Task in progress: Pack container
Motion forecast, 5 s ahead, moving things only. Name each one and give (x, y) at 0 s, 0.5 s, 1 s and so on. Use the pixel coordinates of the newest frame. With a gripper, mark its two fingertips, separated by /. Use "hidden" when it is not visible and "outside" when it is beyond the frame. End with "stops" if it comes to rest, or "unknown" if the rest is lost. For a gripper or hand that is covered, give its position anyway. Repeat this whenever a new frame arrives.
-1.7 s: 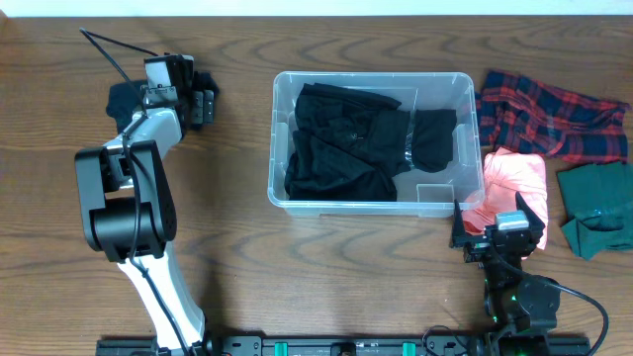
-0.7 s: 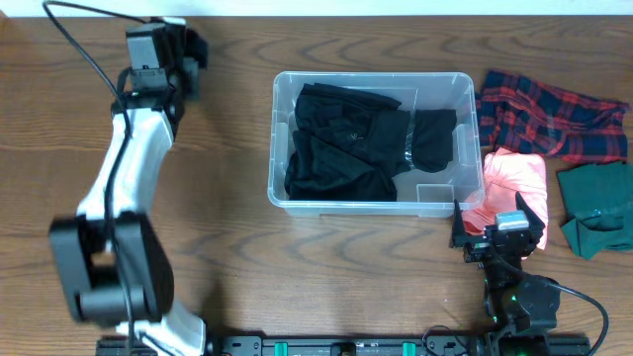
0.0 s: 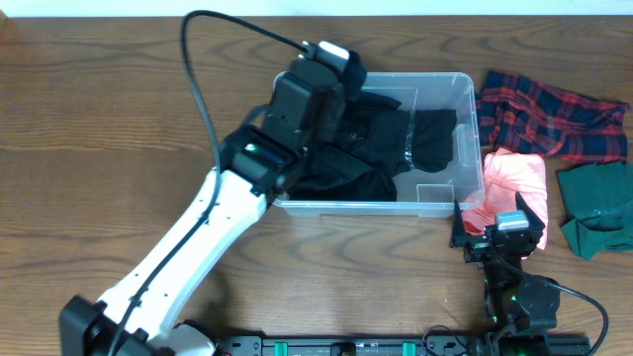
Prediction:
dark navy folded garment: (321, 91) (335, 111) (341, 118) stops
robot's left gripper: (319, 83)/(321, 84) (333, 96)/(335, 97) (327, 98)/(353, 110) (324, 94)/(364, 112) (336, 86)/(337, 86) (325, 105)/(326, 105) (325, 104)/(326, 104) (345, 101)/(346, 101) (351, 118)/(352, 118) (356, 104)/(358, 105) (284, 102)/(285, 102)

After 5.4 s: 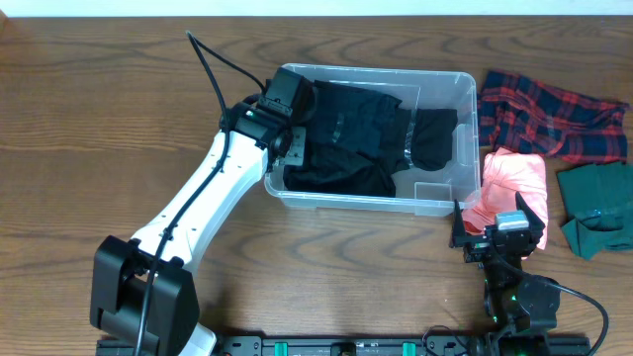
robot's left gripper: (276, 148)/(276, 148) (279, 171)/(280, 172) (280, 182)/(281, 182) (284, 191)/(284, 191) (291, 178)/(292, 178) (266, 127)/(267, 127) (151, 132)/(195, 115) (134, 136)/(182, 116) stops
robot's right gripper: (456, 201)/(512, 195) (456, 201)/(512, 195) (456, 201)/(512, 195) (456, 201)/(512, 195) (456, 201)/(512, 195) (456, 201)/(512, 195) (456, 201)/(512, 195) (456, 201)/(512, 195) (456, 201)/(512, 195) (457, 201)/(512, 195) (517, 193)/(580, 209)

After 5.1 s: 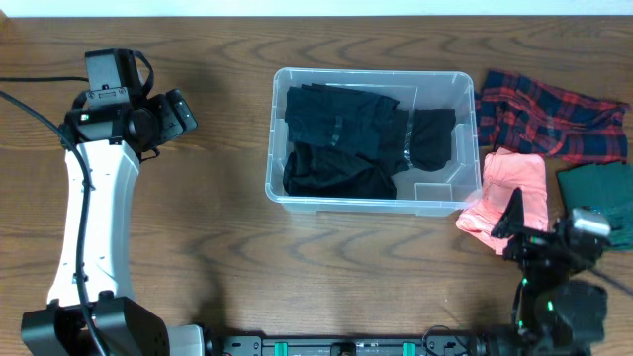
pink folded garment: (507, 203) (507, 203) (507, 203) (507, 203) (508, 203) (510, 205) (518, 182) (505, 136) (452, 117) (419, 146) (423, 151)
robot's right gripper: (516, 188)/(578, 205) (522, 163)/(576, 182) (520, 173)/(563, 198) (516, 186)/(559, 210) (518, 199)/(542, 213) (523, 201)/(534, 208) (524, 198)/(524, 199) (528, 116)/(529, 116) (451, 113)/(451, 114) (428, 142)/(428, 142) (432, 155)/(435, 156)

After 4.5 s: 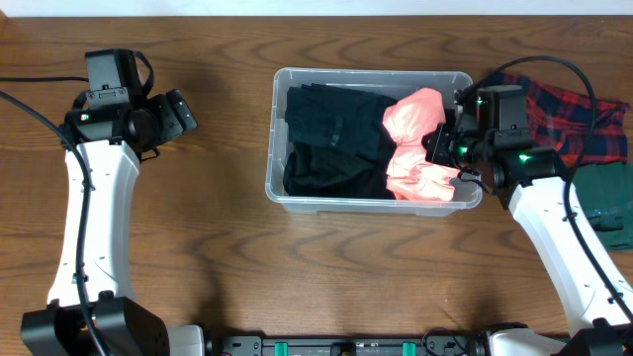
pink folded garment: (419, 146) (423, 151) (426, 156) (428, 160) stops
robot's right gripper: (428, 142)/(428, 142) (432, 155)/(435, 156) (416, 152)/(453, 161) (414, 140)/(453, 135) (428, 142)/(440, 140) (424, 155)/(436, 153) (454, 134)/(479, 134) (532, 145)/(532, 145) (469, 118)/(469, 118) (412, 142)/(412, 142) (417, 132)/(417, 132)

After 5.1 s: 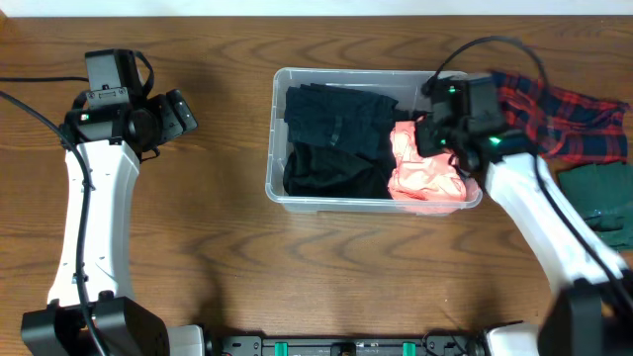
green folded garment: (599, 209) (599, 209) (599, 209) (599, 209) (599, 209) (599, 209) (599, 209) (599, 208) (599, 208) (593, 201) (566, 134)
robot's right gripper: (422, 123)/(423, 123) (433, 143)/(437, 143) (433, 153)/(437, 152) (474, 128)/(502, 130) (584, 161)/(630, 202) (613, 196)/outside (599, 207)/(616, 254) (585, 209)/(602, 254) (587, 221)/(593, 238) (584, 221)/(585, 223) (555, 155)/(557, 157)

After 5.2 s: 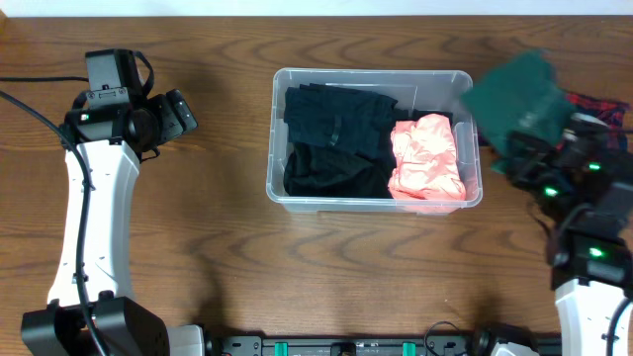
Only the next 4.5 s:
green folded garment: (518, 109) (379, 134) (359, 154) (360, 158) stops
robot's right gripper: (509, 136)/(511, 137) (388, 154)/(390, 154) (373, 175)/(376, 175) (376, 177)/(378, 177) (367, 180)/(389, 174) (380, 187)/(408, 179) (398, 157)/(425, 151) (393, 168)/(396, 167) (393, 182)/(394, 182) (396, 178)/(399, 177)

